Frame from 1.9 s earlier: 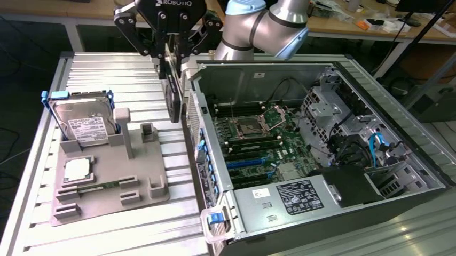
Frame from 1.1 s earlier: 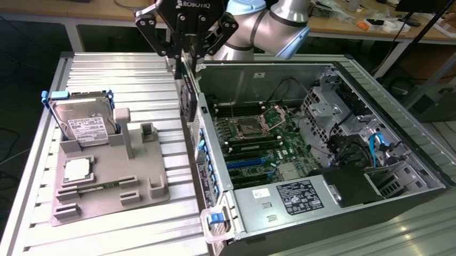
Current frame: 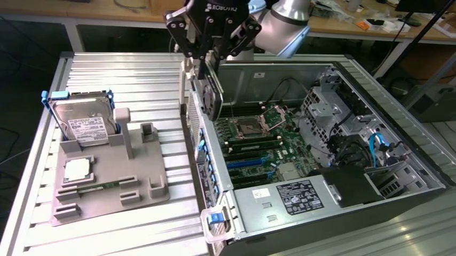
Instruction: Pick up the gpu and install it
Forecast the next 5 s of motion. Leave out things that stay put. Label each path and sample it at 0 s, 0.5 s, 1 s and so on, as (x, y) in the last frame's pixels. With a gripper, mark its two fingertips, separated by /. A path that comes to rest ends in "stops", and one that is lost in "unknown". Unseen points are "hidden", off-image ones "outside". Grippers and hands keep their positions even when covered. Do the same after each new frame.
graphics card with black fan: (208, 84) (218, 84) (228, 84) (238, 83) (248, 83) (258, 83) (268, 82) (275, 82) (282, 82) (289, 81) (291, 81)
gripper: (209, 75)/(199, 76) (221, 75)/(211, 76) (231, 76)/(222, 76) (242, 76)/(233, 76) (251, 76)/(242, 77) (260, 76)/(251, 77) (271, 76)/(262, 77) (279, 77)/(270, 77) (287, 77)/(279, 77) (294, 77)/(287, 77) (298, 77)/(290, 77)

